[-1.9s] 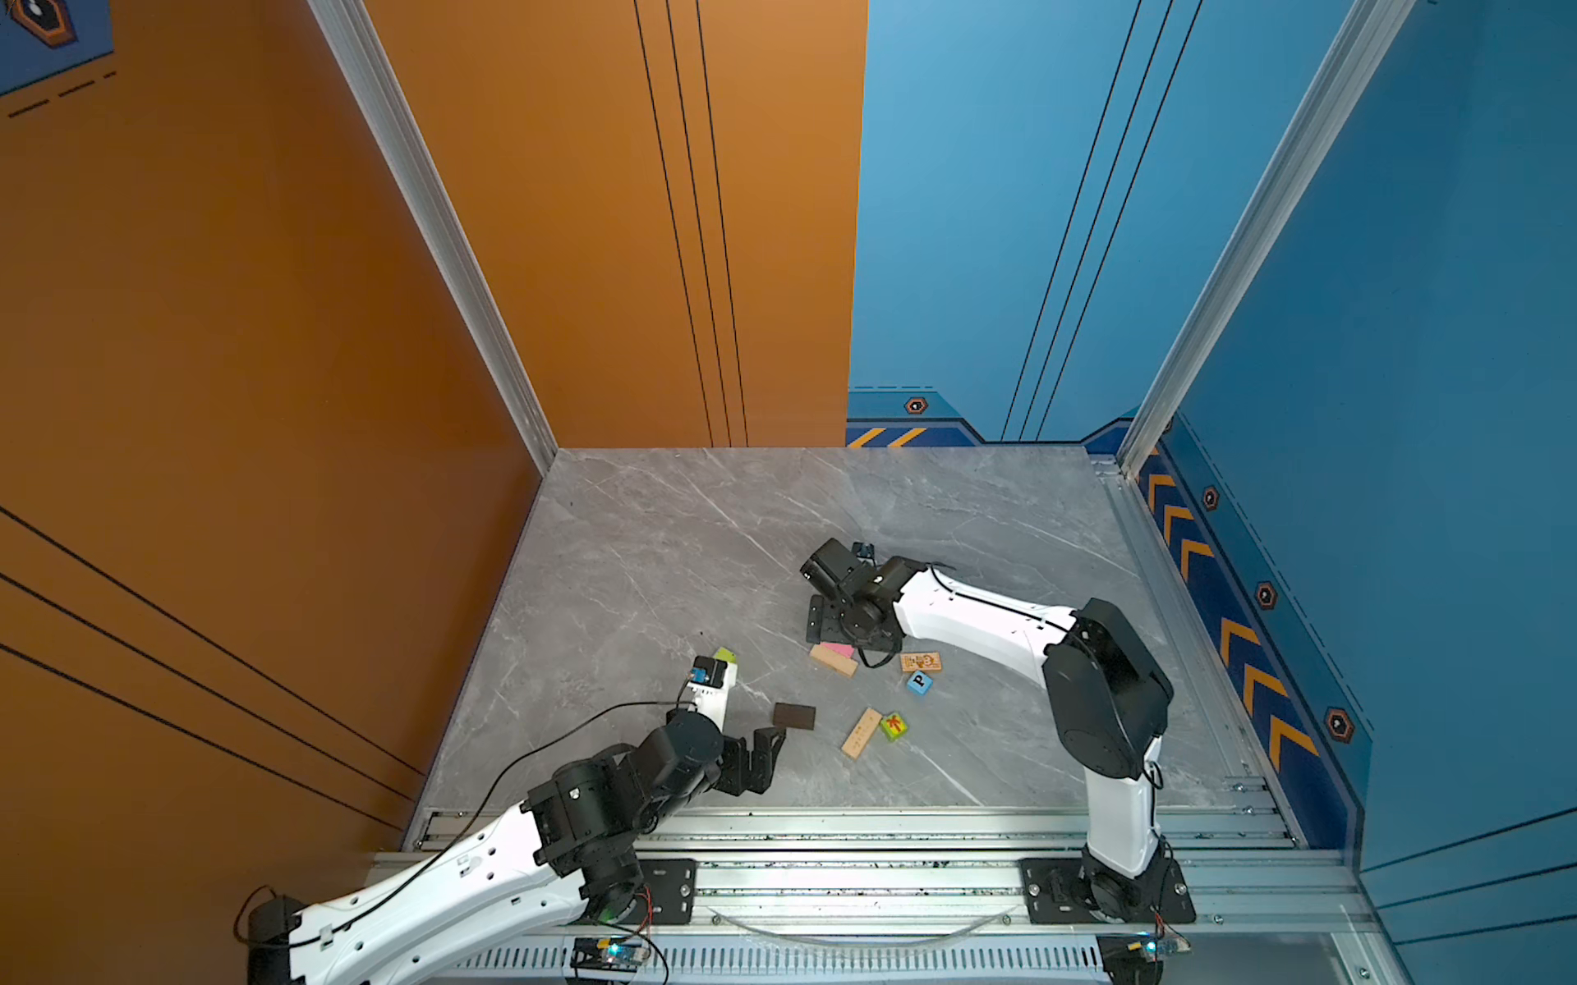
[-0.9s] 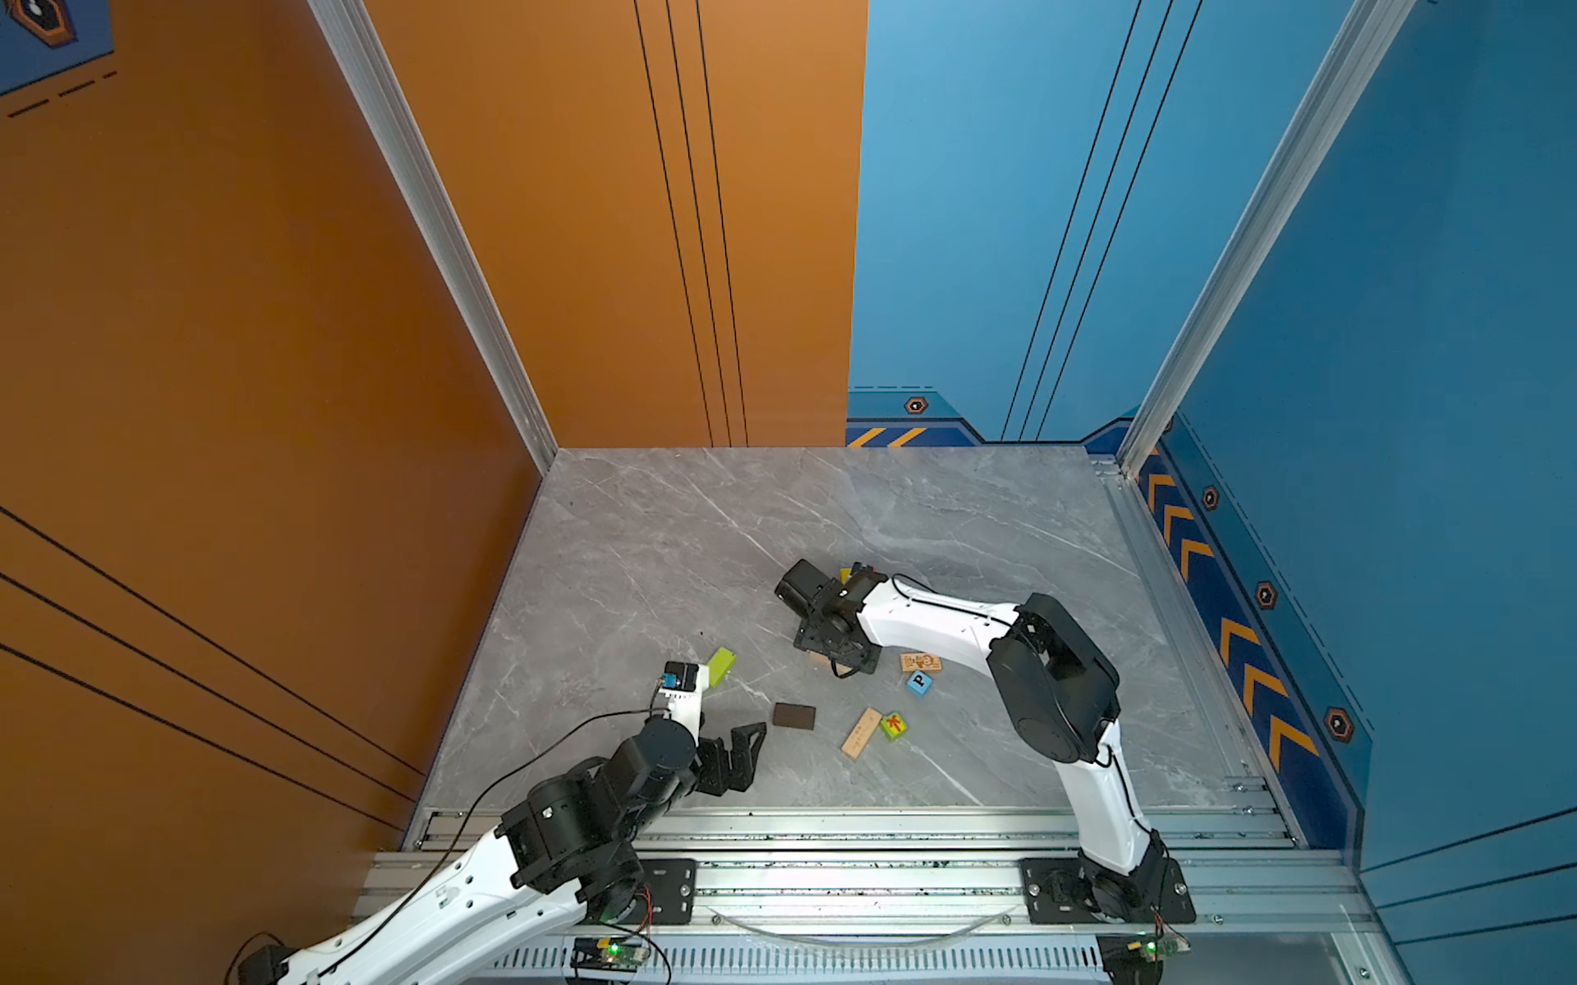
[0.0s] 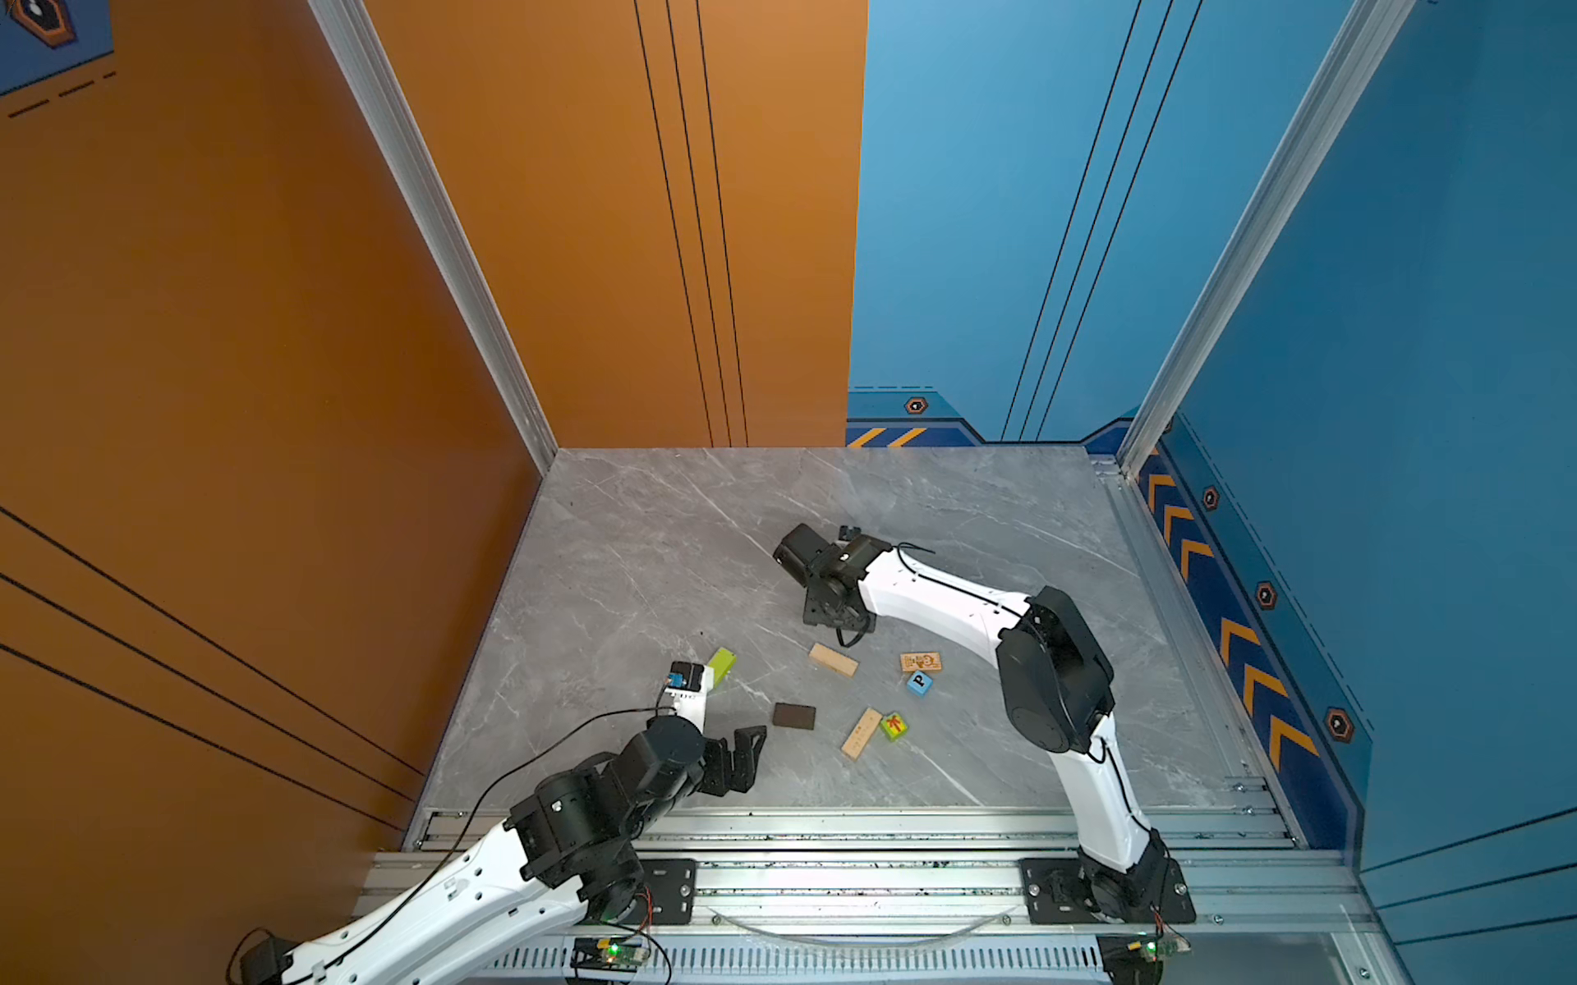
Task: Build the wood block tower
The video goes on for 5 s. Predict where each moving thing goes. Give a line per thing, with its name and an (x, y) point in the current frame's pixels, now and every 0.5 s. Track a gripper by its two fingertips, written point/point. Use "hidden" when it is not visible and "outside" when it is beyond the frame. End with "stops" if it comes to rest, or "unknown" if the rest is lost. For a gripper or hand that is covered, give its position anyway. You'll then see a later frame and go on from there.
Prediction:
robot's left gripper: (704, 721)/(764, 732) (726, 699)/(787, 711) (717, 690)/(778, 697) (714, 689)/(775, 695) (713, 686)/(775, 690) (716, 685)/(777, 689) (712, 677)/(773, 681) (667, 717)/(729, 709) (654, 738)/(715, 722) stops
robot's right gripper: (824, 610)/(859, 615) (852, 552)/(886, 553) (846, 577)/(879, 574) (848, 572)/(881, 571) (844, 571)/(876, 570) (837, 570)/(878, 569) (826, 567)/(878, 561) (775, 622)/(821, 604) (746, 651)/(790, 631) (714, 678)/(759, 651) (705, 683)/(747, 654)

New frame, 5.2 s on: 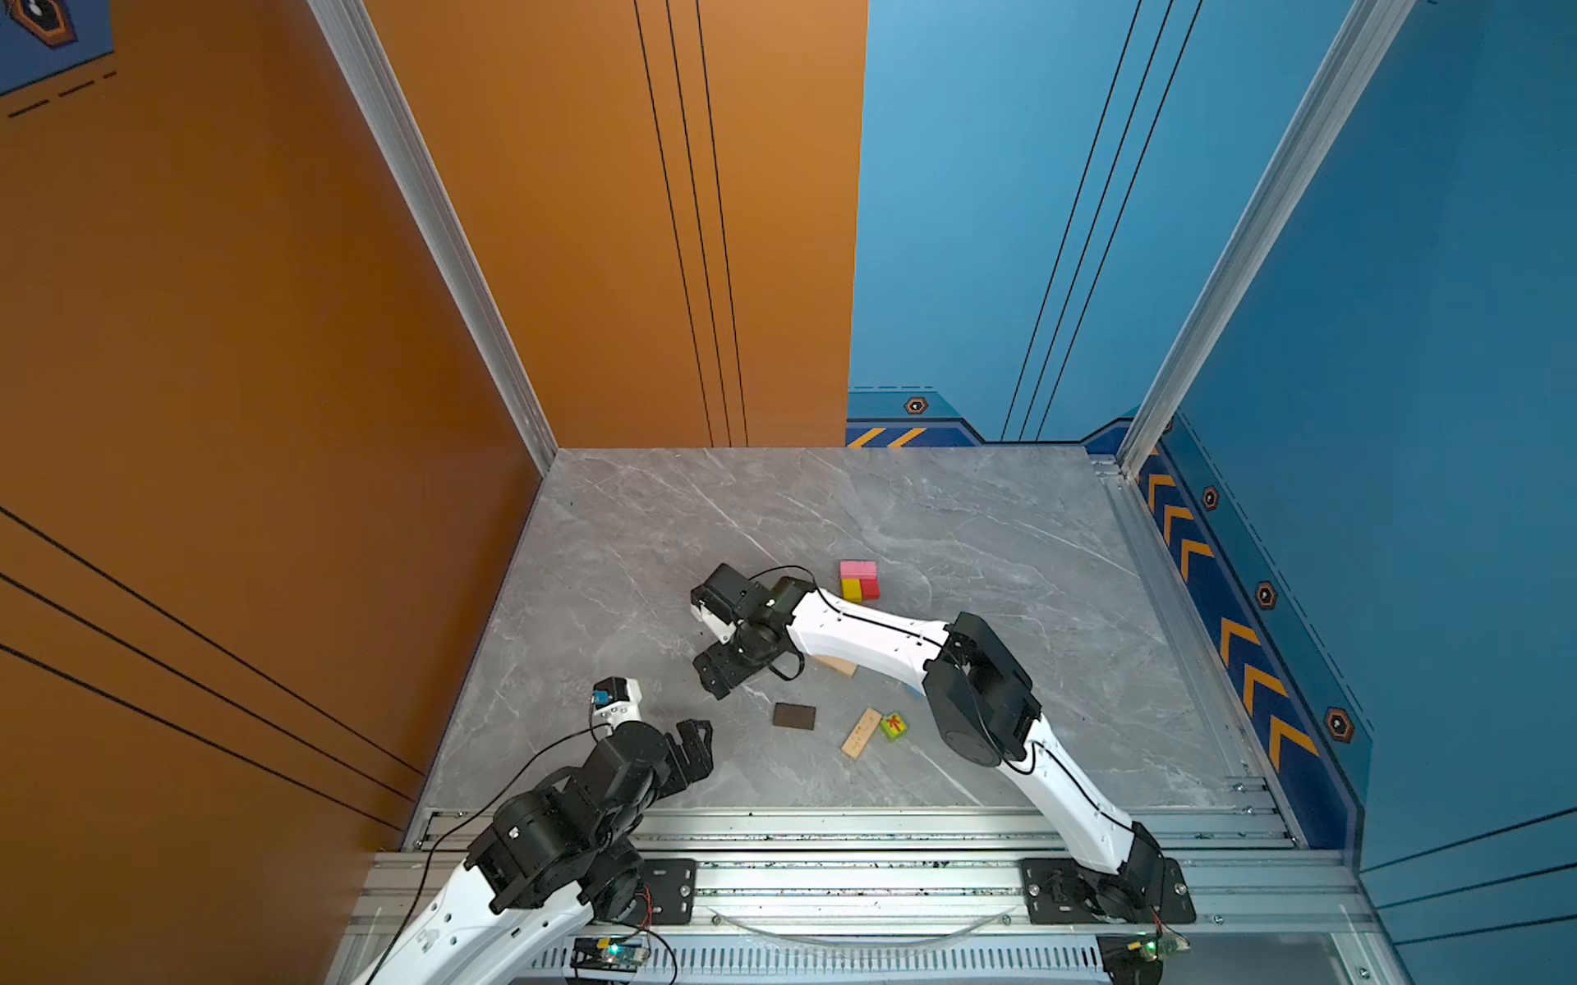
robot's left gripper: (651, 750)/(710, 728) (651, 750)/(710, 728) (651, 750)/(710, 728) (651, 749)/(709, 727) (658, 732)/(720, 714) (698, 698)/(759, 686) (704, 686)/(764, 674) stops
robot's right gripper: (705, 686)/(747, 656) (697, 682)/(735, 654) (701, 681)/(731, 656) (706, 678)/(733, 655) (766, 628)/(798, 612) (846, 584)/(880, 580) (857, 591)/(890, 590) (849, 588)/(883, 588) (847, 588)/(880, 588) stops

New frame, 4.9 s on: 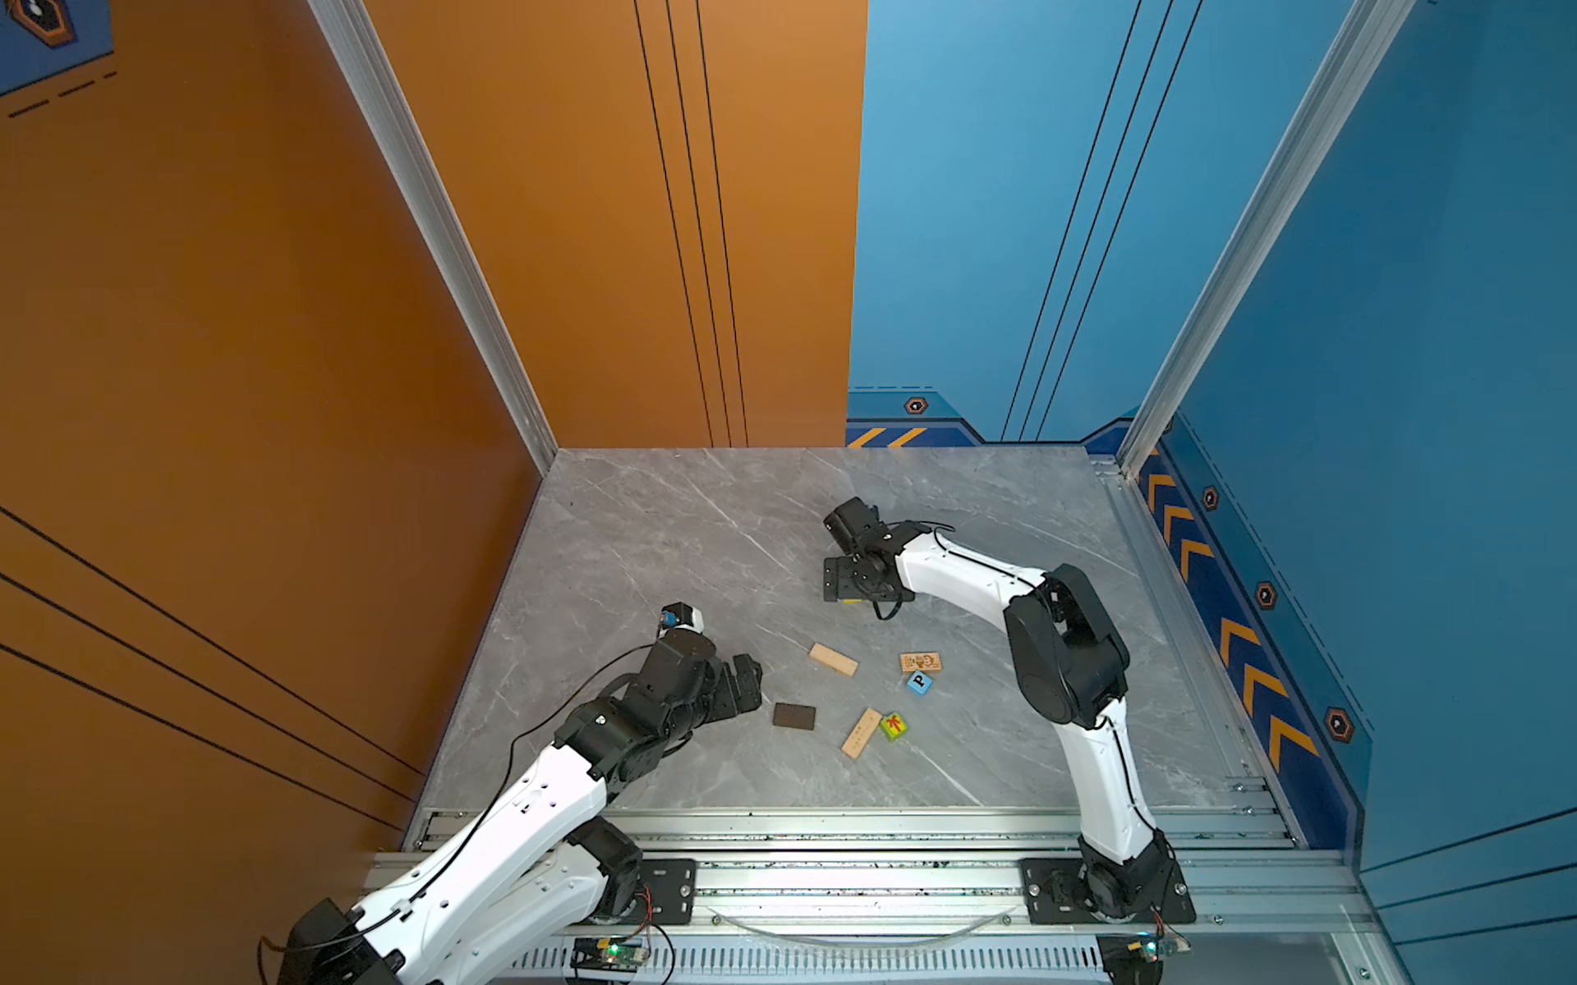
plain wood plank: (833, 657) (833, 657) (833, 657) hidden hidden hidden hidden hidden (853, 574) stops
robot's left gripper: (700, 683)/(760, 669) (702, 684)/(762, 673) (727, 719)/(790, 723) (719, 734)/(782, 739) (709, 732)/(772, 732) (708, 729)/(771, 728) (709, 695)/(773, 691) (712, 678)/(775, 673) stops
robot's right gripper: (835, 586)/(889, 587) (841, 568)/(900, 567) (841, 640)/(893, 630) (817, 664)/(853, 653) (814, 671)/(846, 659) (831, 661)/(846, 656) (838, 580)/(854, 577) (848, 568)/(864, 566) stops

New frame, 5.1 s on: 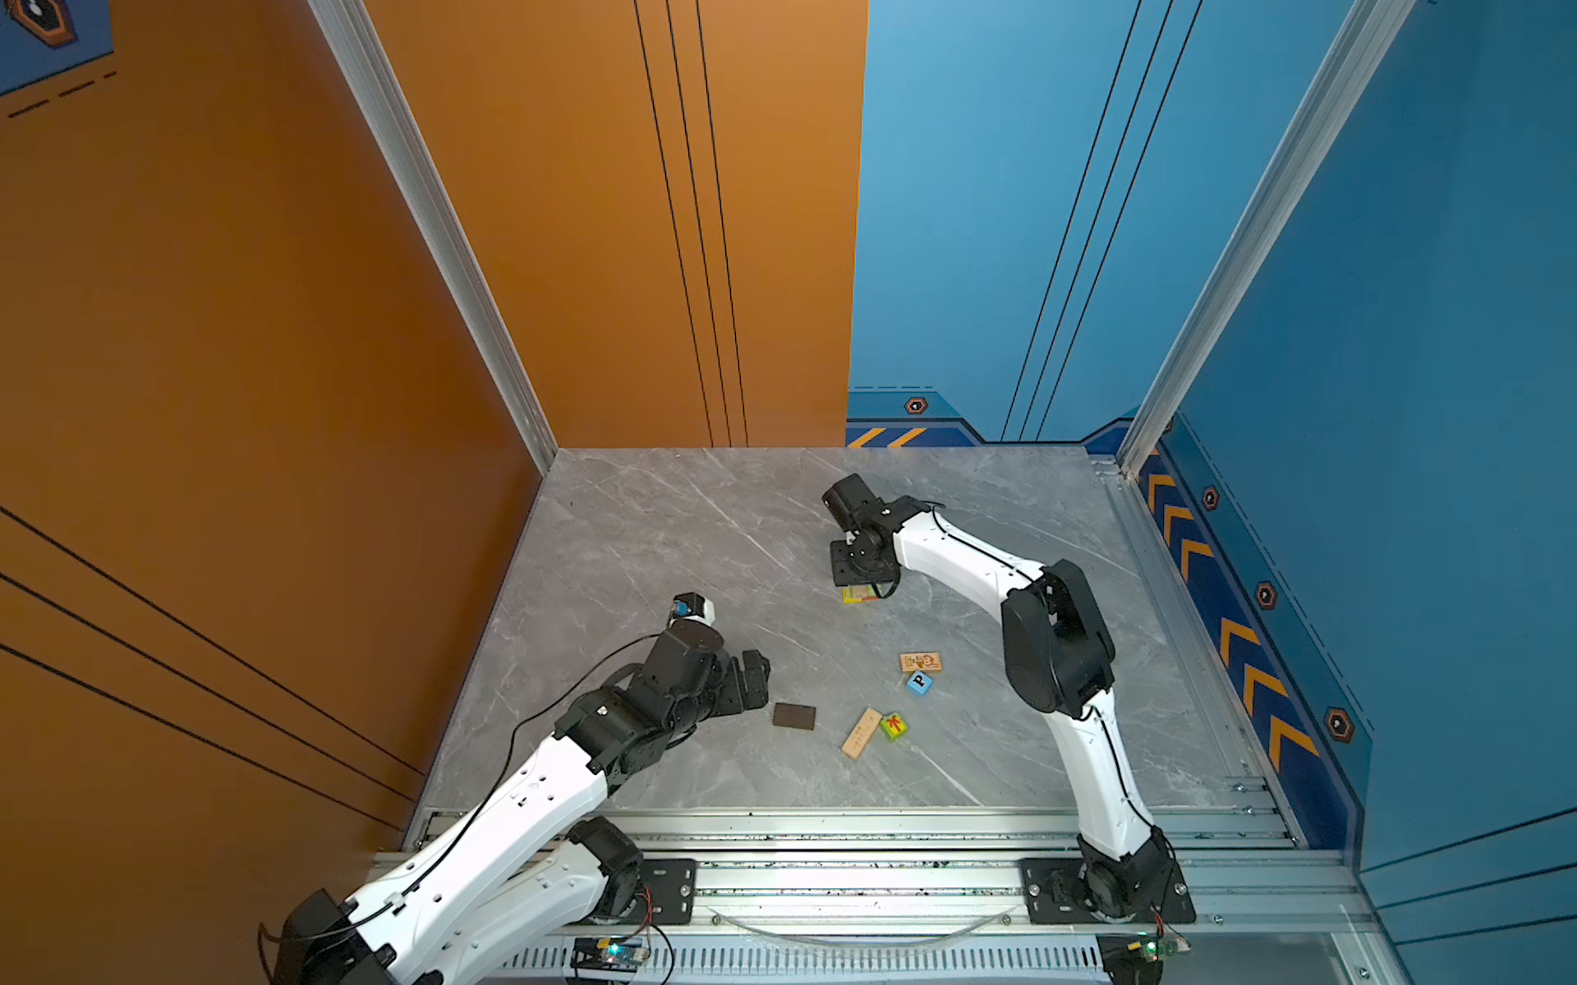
plain wood plank: (860, 731) (860, 731) (860, 731) (860, 731) (860, 731) (860, 731) (856, 733) (860, 722) (875, 699) (897, 625) (887, 589)
robot's left gripper: (706, 674)/(768, 665) (718, 689)/(779, 689) (713, 730)/(773, 744) (705, 742)/(765, 757) (700, 741)/(761, 756) (696, 742)/(757, 756) (695, 742)/(757, 756) (694, 733)/(758, 746) (692, 718)/(758, 729) (703, 691)/(769, 698) (731, 657)/(796, 666)
robot's right gripper: (841, 574)/(867, 573) (849, 605)/(883, 602) (853, 689)/(889, 687) (840, 705)/(876, 708) (841, 724)/(875, 729) (842, 728)/(874, 733) (846, 729)/(862, 731) (850, 713)/(866, 714) (864, 692)/(879, 693) (888, 617)/(902, 619) (878, 585)/(892, 586)

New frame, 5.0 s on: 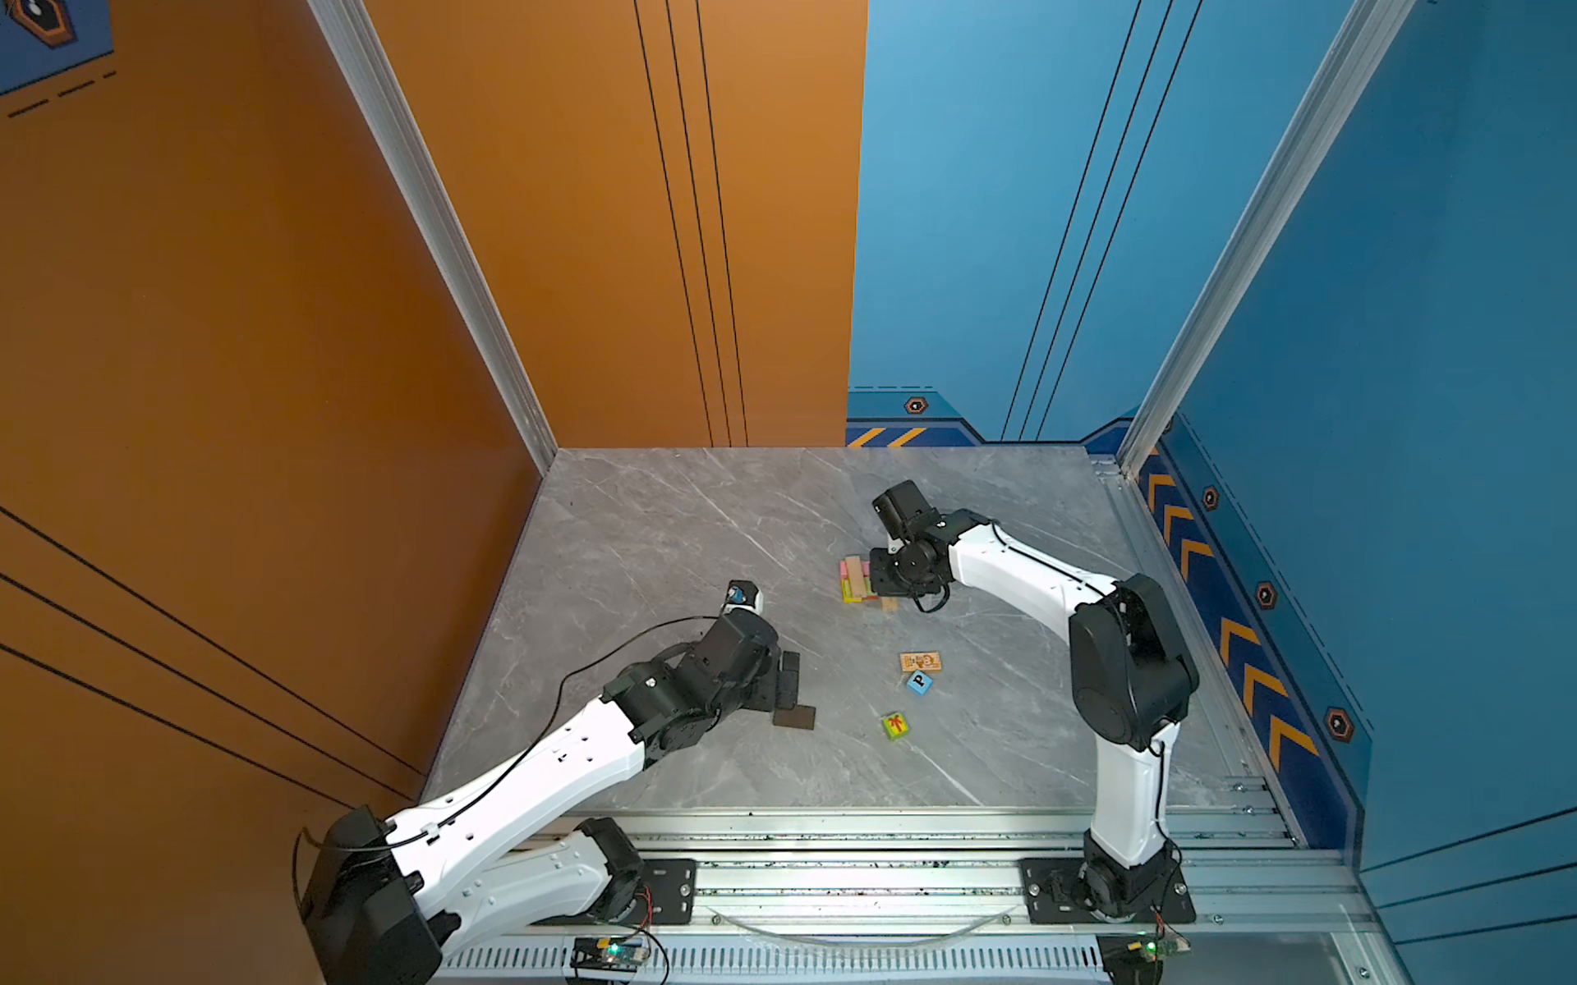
robot's right gripper: (878, 585)/(892, 586) (868, 569)/(881, 570) (863, 569)/(876, 569) (864, 566)/(877, 567) (861, 564)/(878, 565) (861, 560)/(886, 562) (860, 558)/(906, 556) (842, 573)/(887, 568) stops

